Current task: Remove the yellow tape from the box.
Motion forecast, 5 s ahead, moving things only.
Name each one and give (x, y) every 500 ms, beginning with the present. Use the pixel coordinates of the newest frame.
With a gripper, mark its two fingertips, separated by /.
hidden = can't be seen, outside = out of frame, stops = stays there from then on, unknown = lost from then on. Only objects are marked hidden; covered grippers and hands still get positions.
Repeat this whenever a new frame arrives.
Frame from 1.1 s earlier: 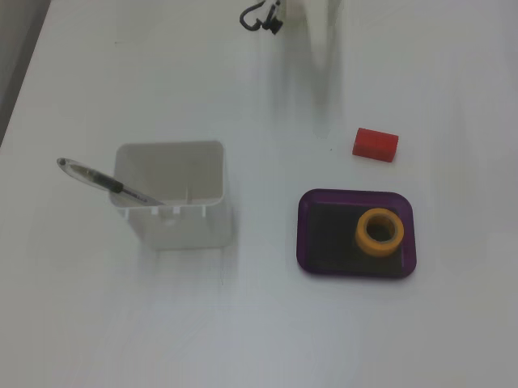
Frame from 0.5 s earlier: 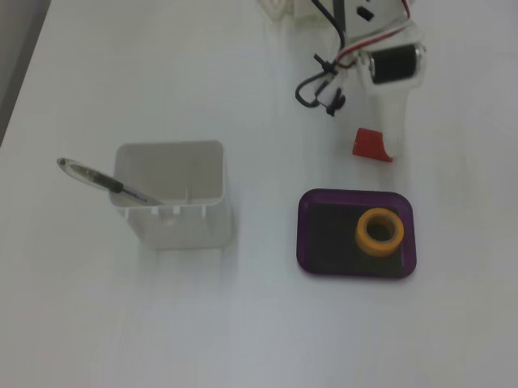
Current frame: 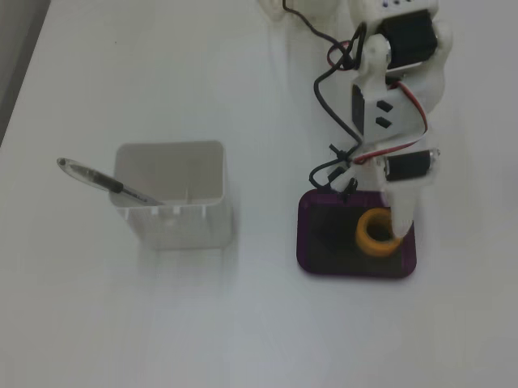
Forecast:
yellow tape roll: (380, 232) (376, 242) (373, 236) (372, 234) (372, 234) (369, 232) (363, 223) (357, 198) (350, 149) (336, 143) (320, 148)
gripper: (390, 206)/(398, 223) (376, 221)/(382, 239) (374, 211)/(380, 229) (375, 210)/(381, 228) (363, 205)/(369, 224) (354, 199)/(359, 217) (358, 199)/(359, 203) (363, 195)/(363, 196) (351, 134)/(351, 135) (315, 130)/(315, 130) (310, 133)/(312, 144)

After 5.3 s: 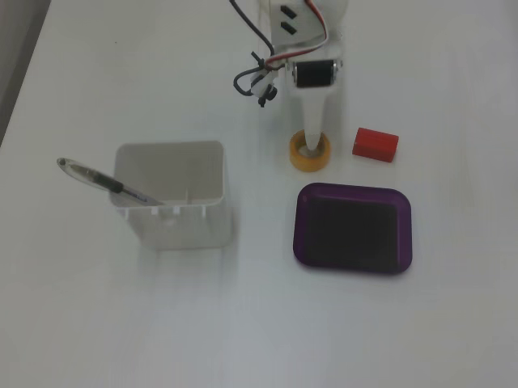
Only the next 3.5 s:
gripper: (310, 124)/(314, 141) (314, 72)/(318, 73) (308, 92)/(312, 97) (308, 90)/(308, 90) stops

